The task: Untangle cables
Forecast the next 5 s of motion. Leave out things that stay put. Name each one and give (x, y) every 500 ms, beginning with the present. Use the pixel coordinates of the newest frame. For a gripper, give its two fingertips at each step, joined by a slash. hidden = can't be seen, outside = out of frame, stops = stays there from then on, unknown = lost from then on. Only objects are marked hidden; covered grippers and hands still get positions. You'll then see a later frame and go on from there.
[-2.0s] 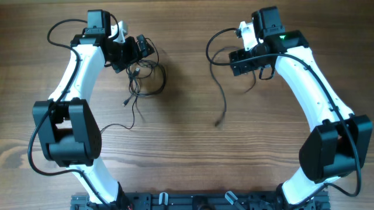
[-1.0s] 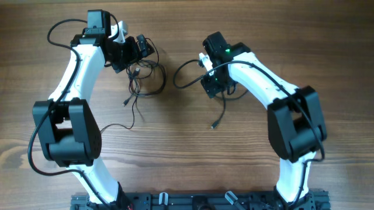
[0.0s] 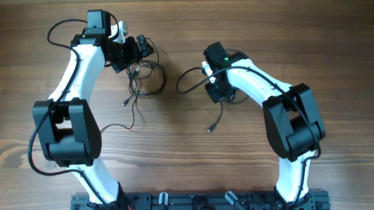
thick black cable: (228, 89) (228, 84) (260, 77) (302, 73) (328, 72) (330, 75) (327, 71) (317, 70) (313, 70) stops
robot's right gripper: (219, 97)/(219, 97) (219, 90)/(220, 90) (245, 25)/(246, 25) (313, 35)/(313, 35) (331, 68)/(331, 68) (329, 72)/(330, 72) (328, 66)/(333, 68) (315, 60)/(341, 73) (295, 43)/(319, 54) (287, 61)/(309, 74) (252, 56)/(272, 64)

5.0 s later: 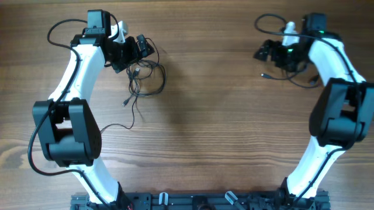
long thin black cable: (136, 91) (136, 91) (136, 91) (136, 91) (136, 91) (136, 90) (138, 91) (140, 91) (143, 93) (157, 88) (174, 82)
black USB cable: (146, 80) (146, 80) (146, 80) (146, 80) (146, 80) (146, 80) (150, 78) (154, 76) (160, 77) (175, 74) (193, 70)
robot's left gripper: (132, 62)/(153, 51) (132, 58)/(152, 47) (113, 69)/(136, 58) (124, 60)/(124, 60) (121, 58)/(128, 55) (127, 65)/(127, 65) (115, 33)/(115, 33) (133, 45)/(133, 45) (150, 47)/(150, 47) (160, 51)/(160, 51) (145, 56)/(145, 56)
robot's right gripper: (252, 56)/(272, 64) (197, 67)/(218, 67) (165, 79)/(187, 72) (167, 77)/(190, 70) (169, 77)/(193, 70) (170, 77)/(193, 70) (170, 77)/(193, 69) (176, 48)/(189, 45) (170, 58)/(188, 51) (184, 45)/(206, 42) (233, 43)/(261, 46)

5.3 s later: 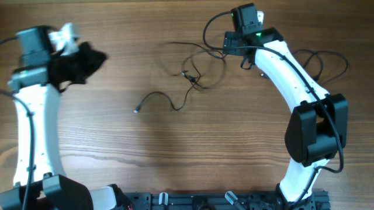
long thin black cable: (185, 78) (194, 78) (202, 78) (202, 78) (203, 78) (203, 77) (204, 77) (202, 75) (198, 72) (194, 71) (189, 73)
black USB cable: (203, 68) (215, 70) (224, 72) (224, 72) (224, 72) (225, 71) (225, 71) (223, 68) (219, 63) (212, 62) (204, 63)
robot's left gripper: (101, 57)/(101, 57) (62, 80)/(71, 63) (98, 75)/(113, 58) (142, 70)/(162, 62) (163, 71)/(184, 67) (165, 70)/(186, 67) (165, 70)/(186, 67) (165, 67)/(186, 64) (166, 67)/(185, 65) (170, 54)/(182, 50) (172, 52)/(177, 41)
robot's right gripper: (233, 43)/(261, 46) (215, 43)/(236, 45) (219, 46)/(233, 47) (223, 54)/(232, 56) (239, 55)/(250, 59) (237, 57)/(247, 63) (241, 40)/(249, 48) (249, 52)/(259, 62) (233, 55)/(234, 55) (228, 43)/(228, 44) (207, 45)/(207, 45)

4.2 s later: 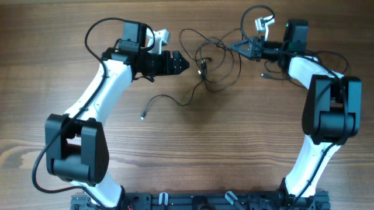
long thin black cable: (196, 71) (192, 72) (187, 73) (184, 76) (182, 79) (180, 82) (179, 85) (176, 87) (173, 88) (172, 89) (175, 88)
black USB cable: (217, 61) (209, 62) (201, 64) (197, 66) (194, 70) (193, 73) (192, 78) (188, 80) (183, 81) (183, 80) (190, 78)
robot's left gripper: (170, 67)/(188, 65) (169, 53)/(179, 44) (172, 52)/(176, 41) (172, 49)/(174, 41) (174, 55)/(175, 53) (176, 63)/(181, 54) (175, 61)/(175, 61) (165, 58)/(165, 58) (166, 56)/(166, 56) (165, 63)/(168, 57) (144, 71)/(156, 53)
robot's right gripper: (231, 46)/(231, 46) (214, 43)/(214, 43) (208, 44)/(208, 44) (197, 50)/(197, 50) (190, 54)/(190, 54) (190, 55)/(190, 55) (190, 52)/(189, 57) (188, 50)/(188, 58) (173, 54)/(175, 63) (172, 53)/(172, 53) (174, 54)/(174, 54)

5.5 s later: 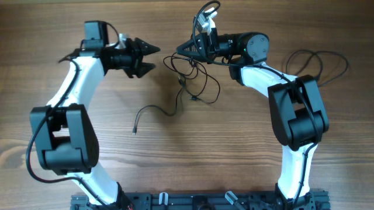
long thin black cable: (178, 88) (178, 88) (178, 88) (178, 88) (178, 88) (178, 88) (178, 88) (178, 88) (177, 87) (175, 85) (170, 82)
black USB cable: (195, 77) (195, 77) (195, 77) (195, 77) (195, 77) (195, 77) (195, 77) (195, 77) (193, 76) (189, 73) (180, 69)
robot's left gripper: (156, 65)/(160, 50) (196, 62)/(198, 54) (199, 64)/(201, 55) (184, 65)/(186, 56) (191, 67)/(192, 60) (191, 65)/(192, 58) (191, 63)/(192, 58) (192, 63)/(193, 59) (193, 62)/(193, 61) (193, 61)/(193, 61) (171, 56)/(171, 56)

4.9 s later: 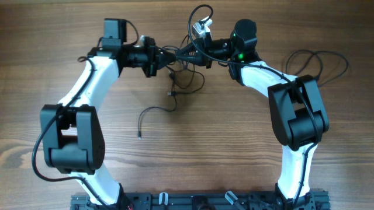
long thin black cable: (172, 83) (164, 81) (162, 83) (160, 85) (161, 85) (161, 85) (161, 85) (161, 85) (161, 85) (161, 86) (160, 80)
black USB cable: (183, 69) (167, 67) (162, 68) (165, 68) (169, 70) (169, 70) (169, 70) (169, 70) (169, 70) (168, 70) (170, 60)
robot's left gripper: (176, 57)/(176, 57) (157, 52)/(157, 52) (156, 51)/(156, 51) (155, 38)/(155, 38) (116, 8)/(116, 8) (118, 14)/(117, 13) (147, 25)/(147, 25) (143, 50)/(143, 45) (110, 79)/(116, 63) (104, 95)/(114, 81) (108, 95)/(122, 80)
robot's right gripper: (177, 57)/(177, 57) (177, 62)/(177, 63) (173, 81)/(173, 81) (173, 85)/(174, 85) (178, 87)/(183, 89) (178, 75)/(191, 77) (176, 73)/(191, 72) (175, 74)/(191, 72) (164, 80)/(178, 73) (171, 79)/(171, 79) (164, 51)/(165, 51)

